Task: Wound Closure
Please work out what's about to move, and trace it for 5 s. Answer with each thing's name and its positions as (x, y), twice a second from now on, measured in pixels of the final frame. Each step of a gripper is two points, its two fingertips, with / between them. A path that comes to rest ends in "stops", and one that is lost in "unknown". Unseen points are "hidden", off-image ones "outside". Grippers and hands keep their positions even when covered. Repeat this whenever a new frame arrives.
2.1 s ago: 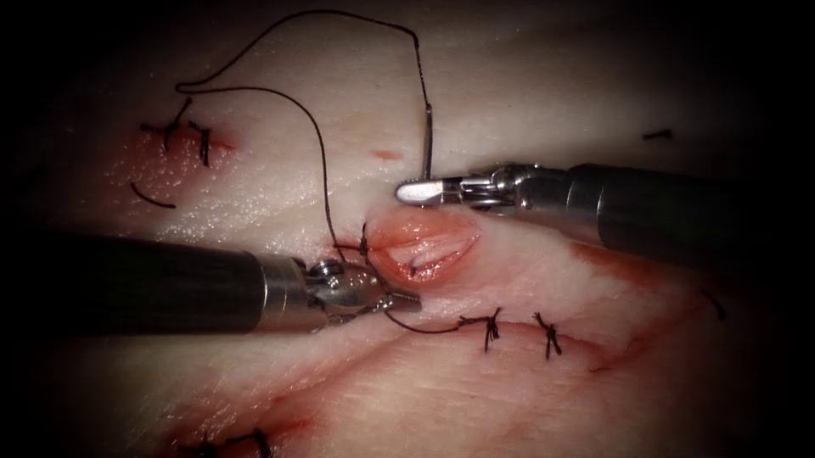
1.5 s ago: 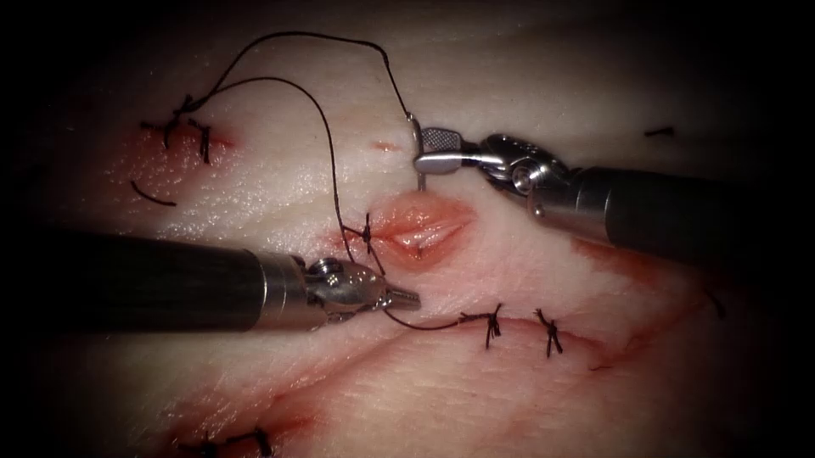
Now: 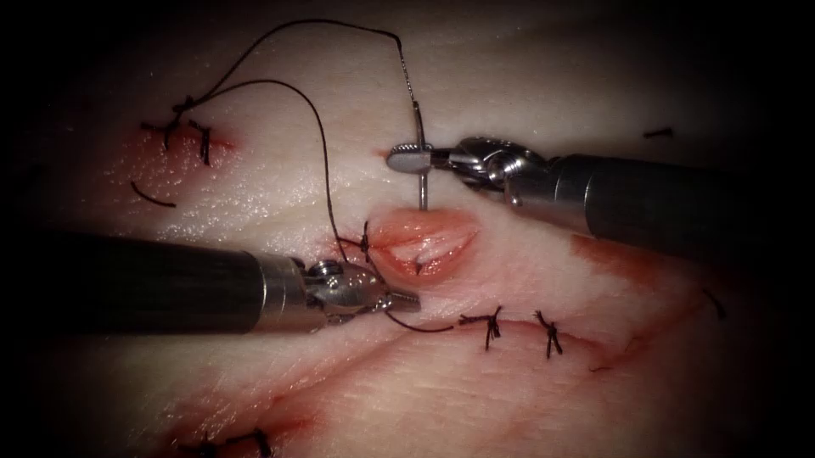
curved metal suture needle: (422, 186) (414, 234) (418, 213) (419, 193) (421, 198) (423, 207) (426, 216) (437, 240) (450, 267) (441, 148) (446, 169)
black suture thread: (311, 132) (306, 146) (311, 141) (313, 133) (316, 137) (320, 145) (324, 154) (341, 152) (360, 149) (381, 172) (379, 170)
left gripper: (419, 299)/(418, 308) (417, 299)/(416, 308) (420, 280)/(419, 289) (418, 248)/(421, 284) (423, 239)/(427, 285) (433, 245)/(437, 279) (444, 251)/(446, 272) (454, 269)/(457, 290) (463, 291)/(467, 314) (466, 190)/(472, 216) (473, 233)/(477, 257)
right gripper: (387, 162)/(390, 153) (379, 213)/(383, 195) (430, 185)/(433, 159) (472, 165)/(474, 139) (480, 175)/(482, 153) (482, 186)/(484, 172) (485, 197)/(487, 190) (489, 233)/(491, 217) (494, 275)/(494, 246) (497, 284)/(493, 247) (490, 242)/(485, 227)

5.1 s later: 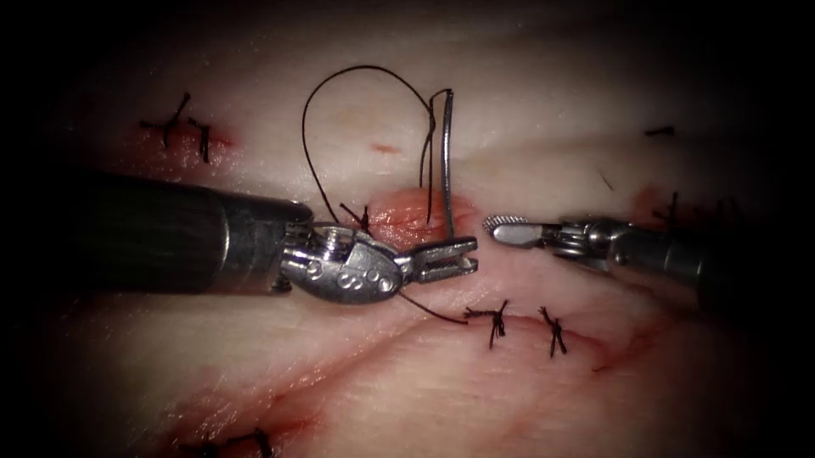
curved metal suture needle: (447, 173) (446, 191) (450, 198) (452, 203) (448, 212) (459, 213) (466, 214) (465, 221) (461, 226) (453, 219) (441, 218)
black suture thread: (378, 169) (378, 172) (381, 172) (382, 172) (381, 172) (382, 172) (384, 173) (385, 176) (382, 180) (377, 183) (373, 188)
left gripper: (475, 242)/(478, 265) (474, 261)/(474, 281) (475, 270)/(475, 290) (478, 272)/(478, 293) (471, 282)/(470, 303) (452, 247)/(452, 304) (438, 231)/(438, 266) (426, 219)/(426, 230) (419, 222)/(417, 231) (419, 233)/(417, 241) (421, 237)/(416, 251)
right gripper: (489, 234)/(484, 223) (462, 228)/(457, 232) (453, 224)/(451, 234) (443, 226)/(437, 234) (425, 233)/(425, 239) (437, 212)/(438, 210) (447, 202)/(446, 195) (448, 206)/(446, 196) (446, 207)/(444, 195) (440, 197)/(439, 184) (430, 192)/(430, 180)

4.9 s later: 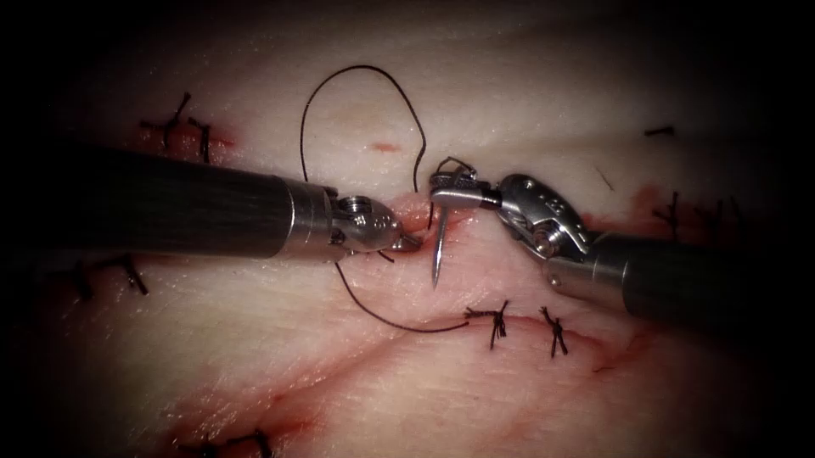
curved metal suture needle: (443, 220) (432, 209) (428, 211) (424, 214) (424, 211) (424, 207) (427, 197) (429, 186) (430, 180) (429, 180) (427, 190)
left gripper: (422, 239)/(418, 247) (419, 230)/(410, 266) (418, 226)/(412, 267) (418, 223)/(414, 268) (419, 248)/(418, 279) (420, 274)/(422, 289) (419, 277)/(421, 292) (419, 279)/(419, 292) (417, 280)/(417, 291) (416, 281)/(416, 292) (414, 289)/(414, 299)
right gripper: (432, 196)/(432, 183) (423, 178)/(425, 165) (419, 183)/(422, 169) (415, 187)/(418, 173) (413, 183)/(415, 170) (410, 179)/(413, 167) (411, 174)/(413, 161) (411, 167)/(414, 155) (411, 166)/(412, 155) (409, 170)/(411, 161) (407, 184)/(409, 178)

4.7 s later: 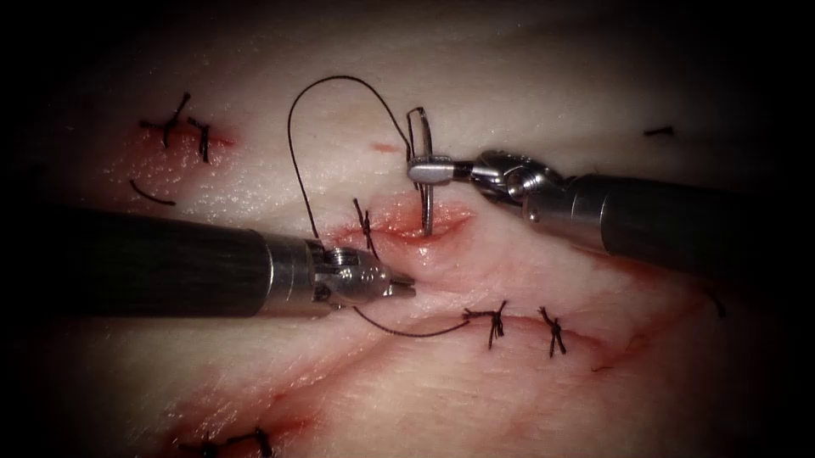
curved metal suture needle: (428, 182) (427, 196) (425, 207) (419, 228) (416, 240) (414, 253) (411, 269) (409, 283) (409, 293) (399, 331) (394, 334)
black suture thread: (360, 186) (360, 191) (360, 200) (360, 212) (358, 220) (355, 227) (349, 238) (345, 245) (345, 250) (347, 241) (344, 233)
left gripper: (415, 282)/(415, 293) (413, 294)/(413, 303) (411, 299)/(410, 308) (401, 309)/(400, 318) (397, 318)/(396, 327) (394, 326)/(391, 335) (389, 336)/(387, 345) (385, 342)/(382, 351) (380, 345)/(378, 354) (371, 334)/(369, 344) (369, 309)/(368, 320)
right gripper: (409, 173)/(410, 164) (406, 192)/(409, 187) (404, 207)/(406, 204) (400, 229)/(402, 226) (397, 242)/(400, 239) (395, 255)/(397, 252) (391, 269)/(394, 265) (388, 281)/(391, 277) (386, 291)/(389, 287) (383, 328)/(385, 323) (376, 314)/(386, 301)

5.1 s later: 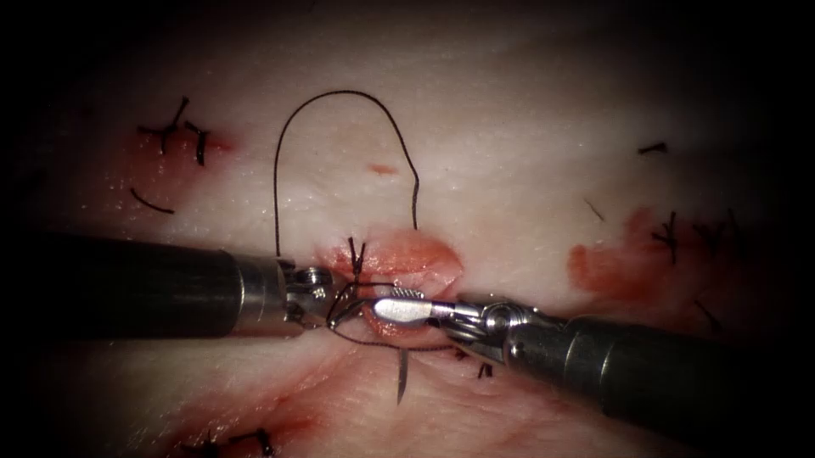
curved metal suture needle: (393, 332) (410, 223) (409, 216) (407, 213) (415, 227) (435, 283) (389, 321) (327, 336) (257, 315) (174, 238) (105, 175)
black suture thread: (343, 232) (338, 197) (338, 198) (338, 200) (338, 203) (340, 208) (343, 215) (343, 227) (338, 240) stops
left gripper: (369, 304)/(368, 314) (404, 280)/(404, 295) (422, 265)/(425, 305) (441, 253)/(446, 296) (461, 254)/(467, 275) (466, 287)/(469, 309) (425, 312)/(421, 337) (359, 317)/(351, 347) (285, 288)/(276, 321) (184, 213)/(182, 241) (100, 152)/(103, 176)
right gripper: (374, 308)/(386, 293) (403, 208)/(405, 184) (453, 196)/(453, 167) (486, 192)/(485, 161) (491, 205)/(492, 178) (478, 259)/(478, 230) (438, 311)/(436, 251) (395, 289)/(396, 249) (393, 276)/(396, 264) (391, 329)/(399, 285) (396, 358)/(409, 291)

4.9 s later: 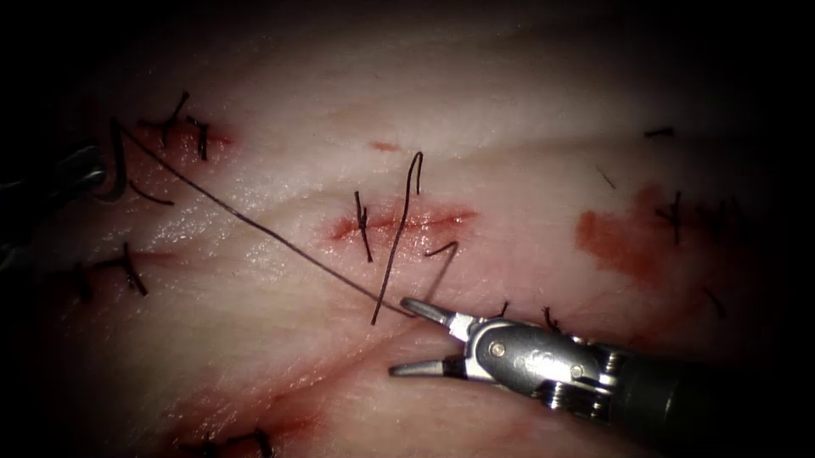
curved metal suture needle: (107, 176) (97, 172) (106, 173) (115, 170) (116, 170) (118, 169) (55, 168) hidden (150, 173) (178, 191) (181, 203)
black suture thread: (339, 234) (334, 235) (335, 235) (318, 274) (318, 290) (313, 295) (268, 254) (269, 263) (281, 294) (288, 305) (302, 300)
left gripper: (103, 153)/(106, 177) (89, 148)/(94, 173) (97, 151)/(101, 177) (107, 154)/(112, 179) (106, 155)/(112, 181) (108, 156)/(115, 182) outside outside (193, 180)/(211, 205) (227, 202)/(242, 228) (226, 219)/(240, 245)
right gripper: (390, 371)/(402, 303) (422, 304)/(434, 242) (400, 266)/(404, 257) (381, 369)/(383, 359) (341, 425)/(345, 415) (331, 452)/(334, 396) (427, 384)/(444, 312) (433, 259)/(462, 203) (403, 177)/(428, 139) (411, 144)/(422, 128) (416, 126)/(427, 114)

